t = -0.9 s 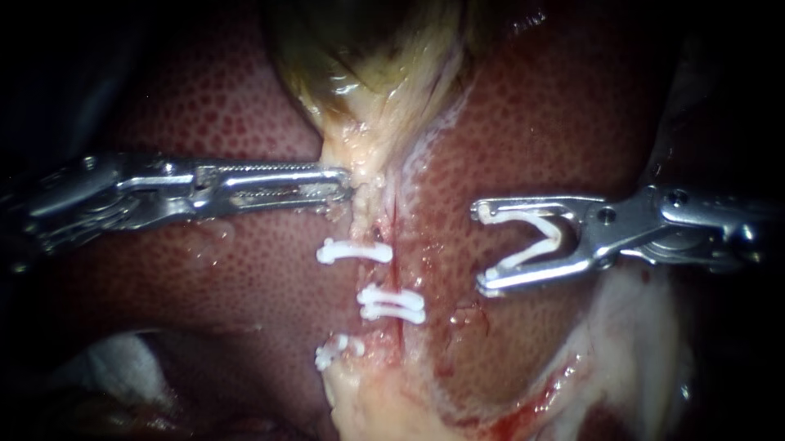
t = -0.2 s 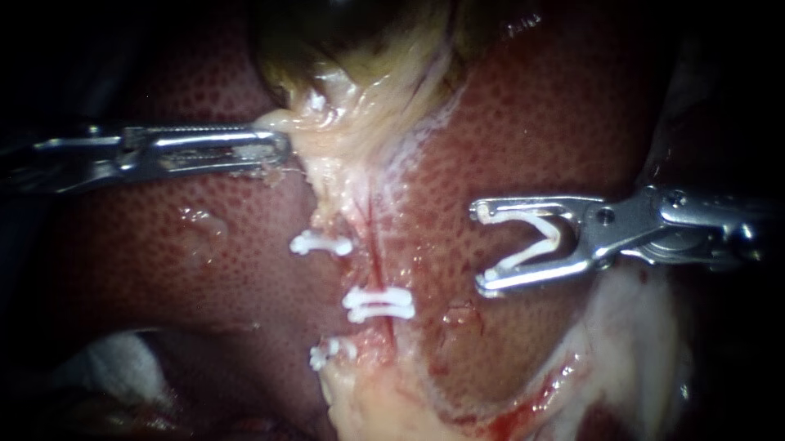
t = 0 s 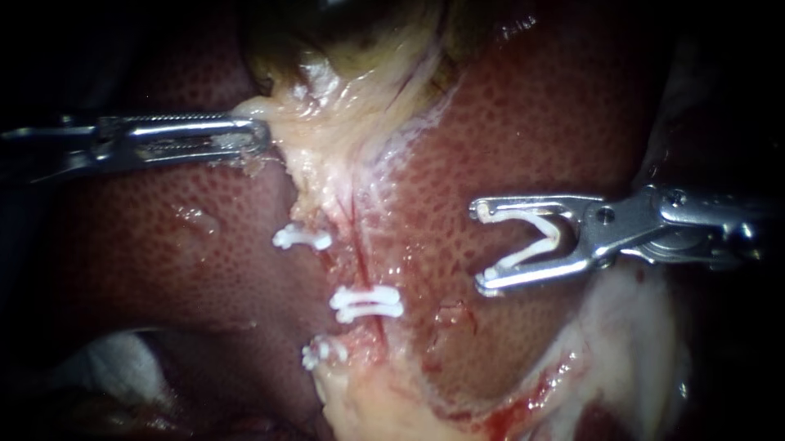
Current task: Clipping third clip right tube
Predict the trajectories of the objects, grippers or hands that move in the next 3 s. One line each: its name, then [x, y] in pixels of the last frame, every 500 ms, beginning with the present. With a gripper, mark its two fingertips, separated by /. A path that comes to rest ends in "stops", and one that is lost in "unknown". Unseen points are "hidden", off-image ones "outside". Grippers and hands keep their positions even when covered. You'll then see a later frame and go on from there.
white surgical clip: [522, 240] [491, 236] [410, 245] [383, 263] [366, 272] [365, 265] [365, 259]
right gripper: [473, 209]/[478, 287] [444, 205]/[448, 281] [373, 214]/[369, 281] [348, 234]/[342, 297] [333, 245]/[325, 303] [332, 244]/[325, 292] [331, 244]/[325, 280]

